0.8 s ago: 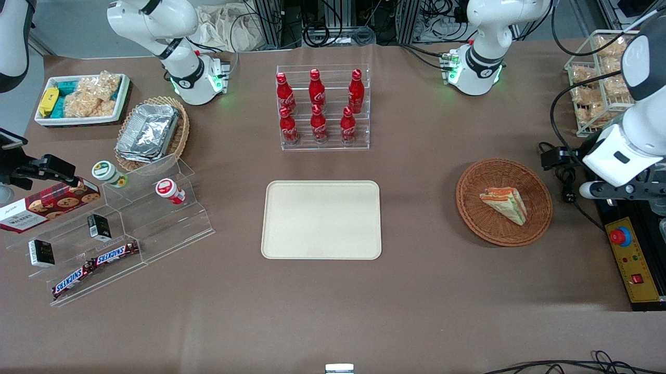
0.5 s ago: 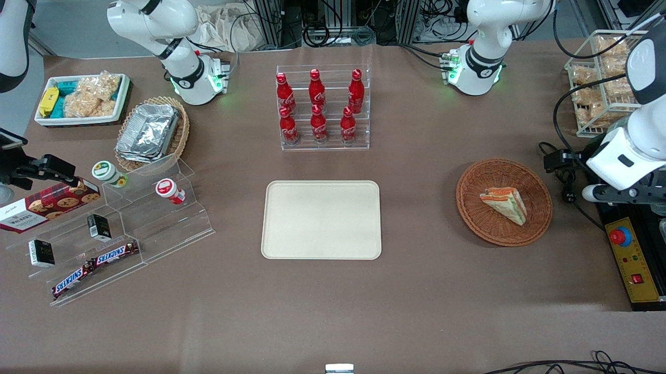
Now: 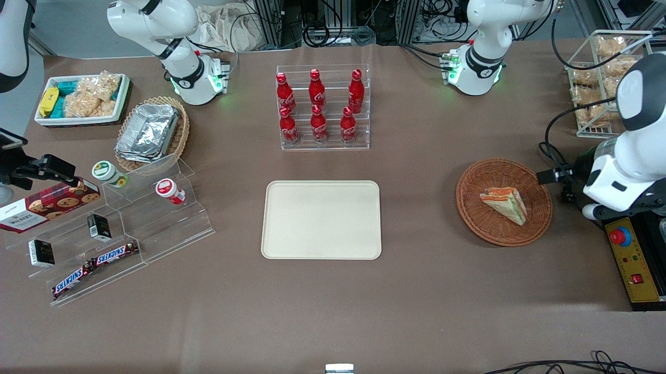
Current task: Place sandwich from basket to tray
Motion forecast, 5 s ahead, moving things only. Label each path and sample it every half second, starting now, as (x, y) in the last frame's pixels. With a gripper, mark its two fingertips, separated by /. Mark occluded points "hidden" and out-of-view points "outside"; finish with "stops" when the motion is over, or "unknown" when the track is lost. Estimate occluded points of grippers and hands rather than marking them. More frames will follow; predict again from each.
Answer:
wrapped triangular sandwich: (506, 204) (506, 204) (506, 204) (506, 204) (505, 204) (516, 194) hidden hidden hidden hidden hidden
gripper: (540, 185)/(576, 176) (538, 206)/(561, 187) (515, 217)/(525, 192) (509, 218)/(519, 193) (508, 214)/(512, 204) (526, 199)/(529, 194) (457, 180)/(463, 176) (381, 188)/(387, 186) (361, 207)/(366, 205) (360, 210)/(365, 209) (352, 215)/(375, 208)

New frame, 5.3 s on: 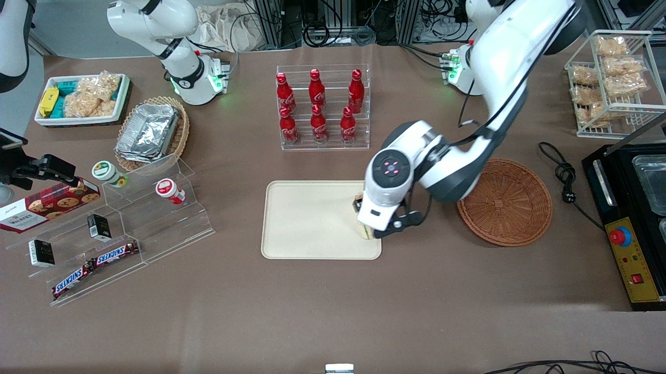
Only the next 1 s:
gripper: (366, 212)/(395, 200) (451, 204)/(484, 188) (523, 181)/(562, 174)

